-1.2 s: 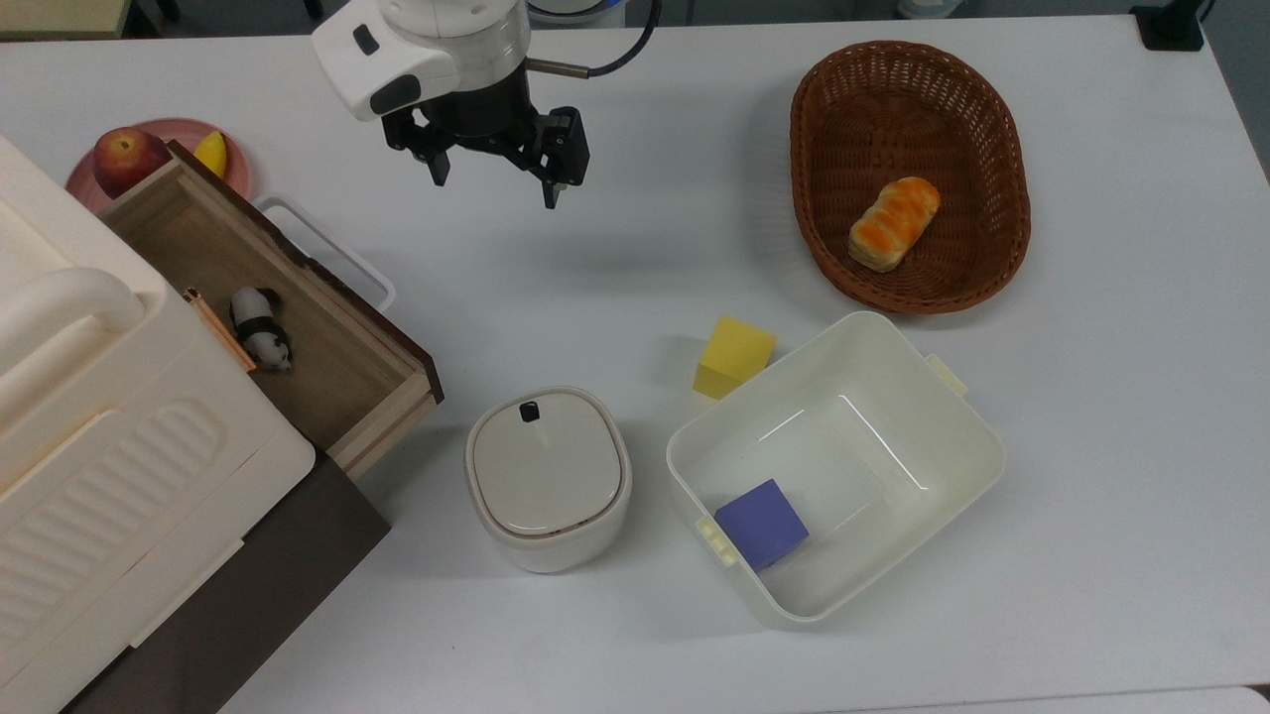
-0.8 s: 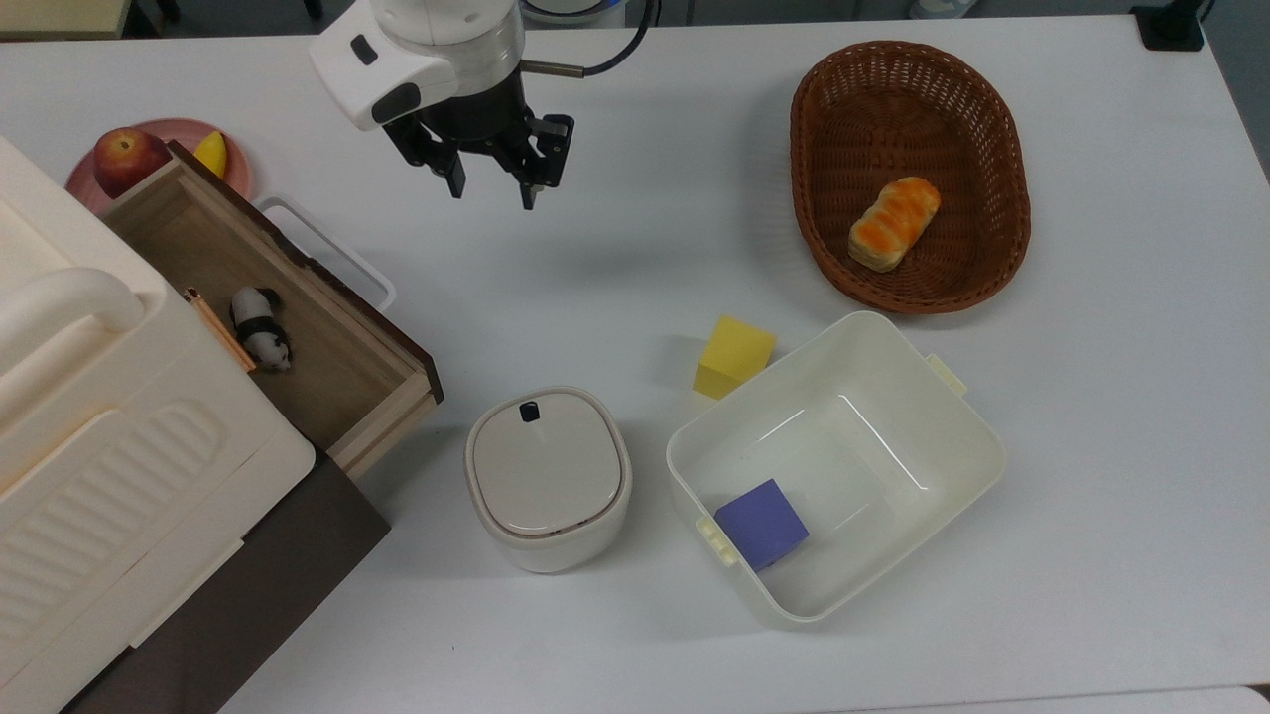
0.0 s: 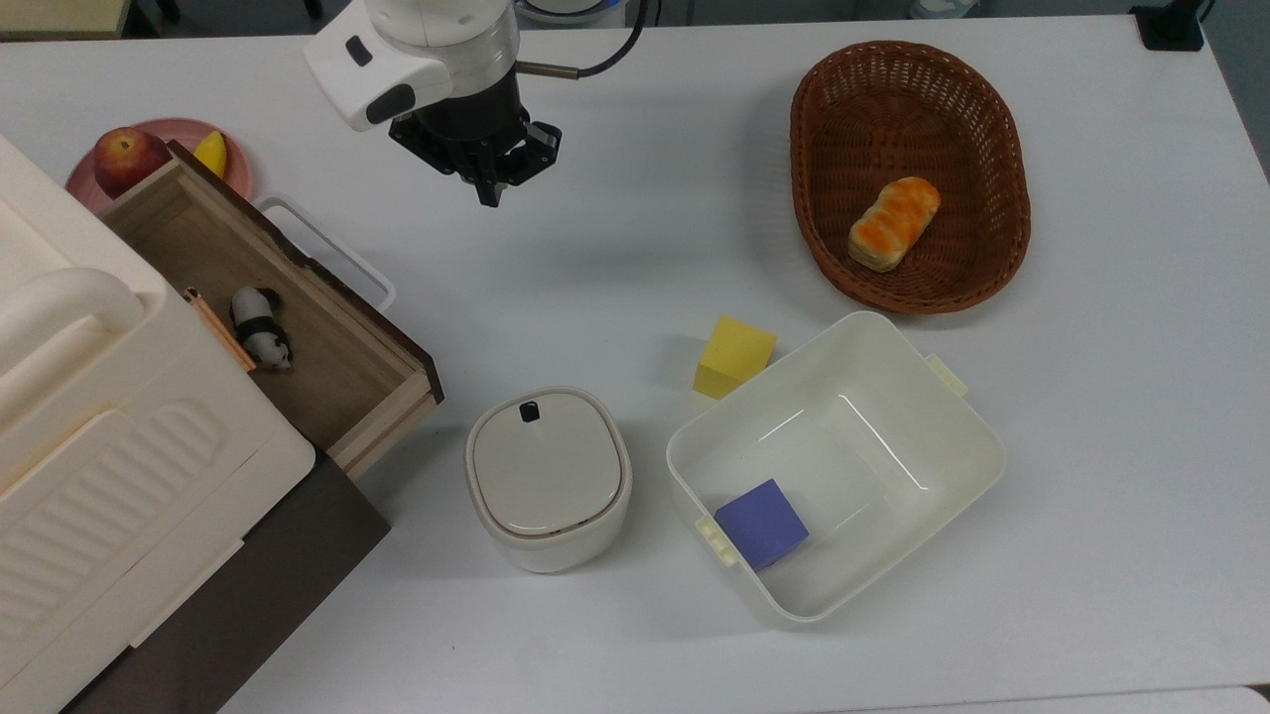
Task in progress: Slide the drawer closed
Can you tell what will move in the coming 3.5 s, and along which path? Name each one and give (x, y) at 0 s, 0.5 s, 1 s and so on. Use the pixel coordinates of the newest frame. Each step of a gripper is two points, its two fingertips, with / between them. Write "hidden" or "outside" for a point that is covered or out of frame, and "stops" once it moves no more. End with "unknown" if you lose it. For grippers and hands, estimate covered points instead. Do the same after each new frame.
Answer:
wooden drawer with white handle: (262, 317) (262, 317) (244, 332) (185, 379) (162, 399) stops
gripper: (490, 196)/(495, 197) (458, 247)/(461, 249) (391, 300)/(394, 303) (299, 335)/(303, 338) (262, 344)/(269, 351) (321, 257)/(357, 273) (404, 168)/(501, 182) (396, 178)/(502, 188)

